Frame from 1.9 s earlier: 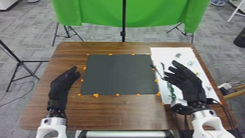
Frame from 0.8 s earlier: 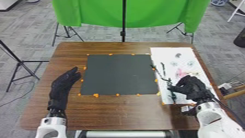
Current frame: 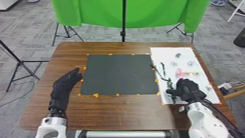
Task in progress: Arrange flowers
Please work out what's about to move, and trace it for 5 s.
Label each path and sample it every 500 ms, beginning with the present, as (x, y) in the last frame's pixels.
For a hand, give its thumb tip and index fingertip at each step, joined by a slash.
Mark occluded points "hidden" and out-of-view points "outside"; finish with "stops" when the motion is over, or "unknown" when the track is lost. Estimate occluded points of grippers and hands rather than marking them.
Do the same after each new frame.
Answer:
leafy green sprig: (171, 90) (169, 91) (181, 90) (145, 81) (128, 83) (112, 84) (102, 85) (102, 86) (101, 86) (99, 86) (97, 85)
left robot hand: (81, 75)/(78, 68) (81, 75)/(78, 68) (78, 75)/(73, 68) (73, 76)/(69, 70) (75, 76)/(72, 70) (77, 76)/(74, 70) (79, 76)/(76, 70) (79, 77)/(75, 70) (78, 78)/(74, 72) stops
right robot hand: (166, 91)/(177, 87) (166, 92)/(170, 88) (178, 89)/(183, 84) (144, 78)/(148, 75) (127, 79)/(131, 76) (110, 81)/(114, 77) (98, 80)/(103, 76) (98, 78)/(106, 74) (110, 85)/(114, 81) (104, 87)/(107, 82) (103, 85)/(106, 81)

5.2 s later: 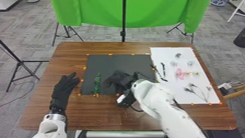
thin three-branched stem: (199, 92) (199, 92) (199, 92) (199, 89) (179, 75) (136, 70) (124, 76) (113, 81) (113, 84) (113, 87) (113, 87)
left robot hand: (79, 79)/(75, 72) (72, 77)/(68, 71) (73, 77)/(70, 71) (74, 78)/(71, 72) (76, 79)/(73, 73) (78, 79)/(75, 73) (79, 80)/(76, 73) (81, 80)/(77, 74) stops
right robot hand: (104, 84)/(107, 80) (185, 52)/(194, 42) (196, 92)/(207, 87) (200, 90)/(205, 87) (181, 77)/(186, 76) (138, 74)/(142, 72) (123, 78)/(128, 76) (112, 81)/(117, 78) (113, 79)/(119, 75) (114, 77)/(120, 72) (137, 72)/(146, 68)

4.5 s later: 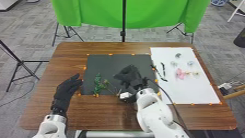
dark green forked stem: (160, 72) (160, 72) (160, 72) (160, 72) (160, 72) (150, 77) (142, 80) (140, 82) stops
right robot hand: (114, 77)/(120, 72) (137, 72)/(146, 68) (155, 69)/(166, 65) (155, 73)/(162, 68) (156, 73)/(159, 69) (147, 77)/(150, 73) (140, 81)/(142, 76) (139, 84)/(141, 79) (137, 84)/(142, 78) (151, 76)/(158, 70) (174, 69)/(182, 64)

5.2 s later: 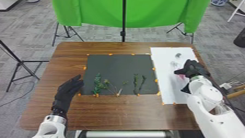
pink flower: (180, 74) hidden hidden (88, 68) (88, 76) (88, 79) stops
left robot hand: (83, 81)/(80, 75) (79, 80)/(76, 74) (72, 79)/(67, 73) (64, 78)/(59, 72) (65, 76)/(59, 71) (65, 77)/(59, 71) (64, 80)/(59, 74) (65, 80)/(59, 73) (66, 80)/(61, 73) stops
right robot hand: (174, 72)/(184, 68) (176, 76)/(179, 72) (131, 72)/(131, 67) (87, 69)/(82, 63) (86, 76)/(82, 71) (86, 74)/(86, 66) (107, 52)/(109, 45) (165, 56)/(170, 51) (181, 72)/(186, 68) (176, 69)/(181, 66) (169, 62)/(172, 59)

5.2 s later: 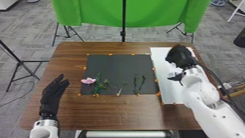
pale yellow-green flower: hidden hidden (196, 74) (196, 74) (196, 74) (196, 74) hidden hidden hidden (129, 56) (103, 72)
left robot hand: (68, 80)/(63, 74) (69, 78)/(64, 73) (70, 77)/(65, 71) (71, 75)/(66, 70) (72, 74)/(66, 69) (72, 75)/(66, 70) (70, 78)/(64, 72) stops
right robot hand: (166, 59)/(169, 57) (129, 64)/(132, 61) (100, 67)/(101, 63) (98, 65)/(99, 62) (97, 67)/(98, 63) (111, 60)/(112, 53) (168, 35)/(172, 26) (183, 57)/(186, 51) (185, 72)/(187, 68) (133, 58)/(133, 54) (104, 75)/(101, 69)

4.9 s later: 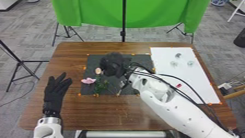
pale yellow-green flower: (103, 72) hidden hidden (101, 81) stops
small white flower: (174, 64) (174, 64) (174, 64) (174, 64) (174, 64) (174, 64) hidden hidden (126, 69) (124, 72) (121, 78)
right robot hand: (104, 74)/(101, 67) (102, 80)/(99, 74) (102, 81)/(98, 76) (112, 78)/(108, 72) (136, 67)/(136, 61) (160, 55)/(164, 50) (169, 60)/(174, 55) (165, 63)/(169, 59) (138, 65)/(139, 61) (120, 71)/(119, 66) (117, 77)/(116, 71)

